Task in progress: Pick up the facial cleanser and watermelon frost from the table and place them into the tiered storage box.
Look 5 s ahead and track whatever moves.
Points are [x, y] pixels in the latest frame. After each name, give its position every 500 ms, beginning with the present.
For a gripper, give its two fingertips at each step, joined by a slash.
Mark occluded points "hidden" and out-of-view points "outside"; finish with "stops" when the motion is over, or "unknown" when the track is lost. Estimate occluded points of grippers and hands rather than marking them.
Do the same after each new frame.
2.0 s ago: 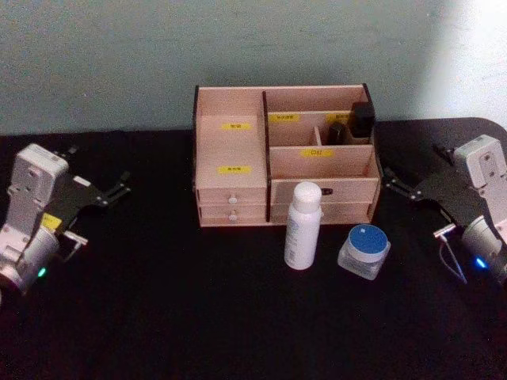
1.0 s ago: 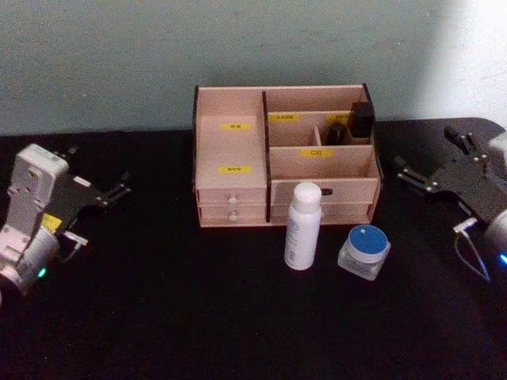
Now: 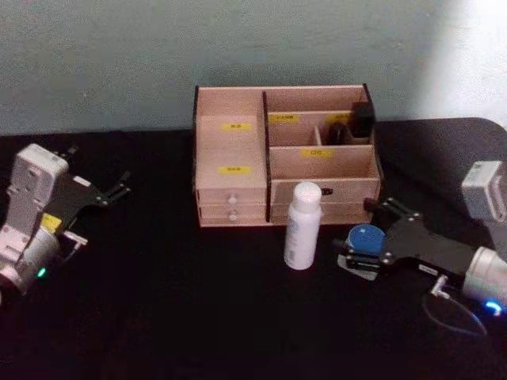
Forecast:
white bottle: [303, 226] [303, 226] [303, 226] [303, 226] [303, 226] [303, 226] [303, 226] [302, 210] [304, 152] [305, 101] [303, 93]
robot's right gripper: [337, 241]/[366, 202] [309, 246]/[335, 208] [296, 241]/[321, 205] [289, 238]/[313, 203] [287, 238]/[311, 203] [288, 235]/[309, 205] [291, 230]/[305, 209] [289, 225]/[302, 203] [292, 143]/[310, 123] [294, 100]/[313, 82] [289, 93]/[309, 76]

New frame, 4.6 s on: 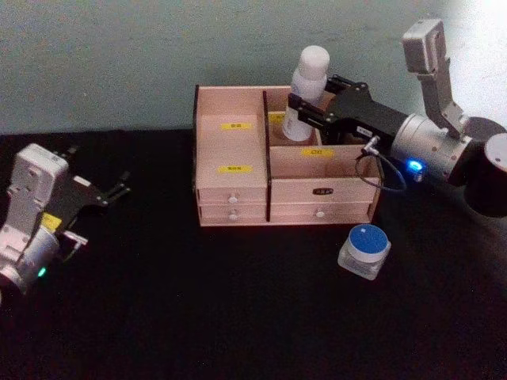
white bottle: [305, 94] [302, 93] [301, 104] [301, 110] [300, 116] [301, 121] stops
robot's right gripper: [293, 95]/[312, 78] [289, 95]/[309, 78] [289, 107]/[308, 91] [288, 119]/[306, 104] [288, 119]/[307, 104] [284, 123]/[311, 101] [284, 122]/[315, 97] [311, 111]/[346, 82] [354, 177]/[387, 146] [367, 240]/[398, 210] [363, 250]/[395, 221]

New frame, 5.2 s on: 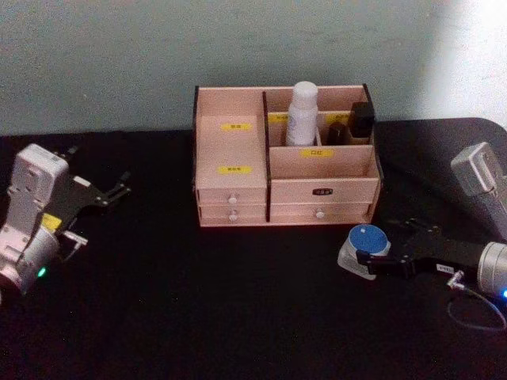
clear jar with blue lid: [364, 252] [364, 252] [364, 252] [364, 252] [364, 252] [359, 249] [343, 234] [303, 198] [269, 166] [249, 154] [235, 149]
robot's right gripper: [360, 254]/[390, 224] [356, 257]/[385, 226] [352, 256]/[381, 225] [352, 255]/[381, 225] [355, 250]/[376, 229] [355, 250]/[376, 229] [338, 235]/[357, 210] [296, 197]/[314, 171] [261, 165]/[278, 138] [236, 152]/[254, 126] [229, 147]/[248, 125]

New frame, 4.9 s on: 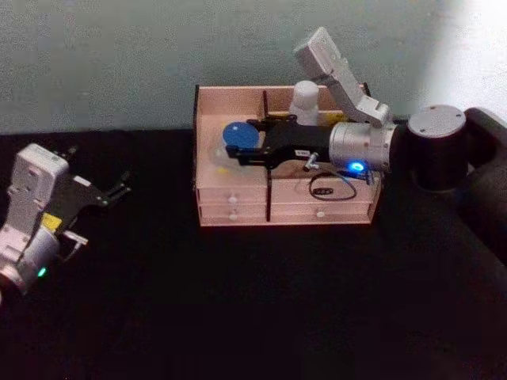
robot's right gripper: [230, 147]/[248, 124] [230, 148]/[248, 126] [230, 148]/[248, 126] [227, 152]/[252, 122] [234, 140]/[261, 108] [278, 158]/[307, 125] [396, 147]/[440, 122] [433, 181]/[481, 165] [429, 190]/[476, 174] stops

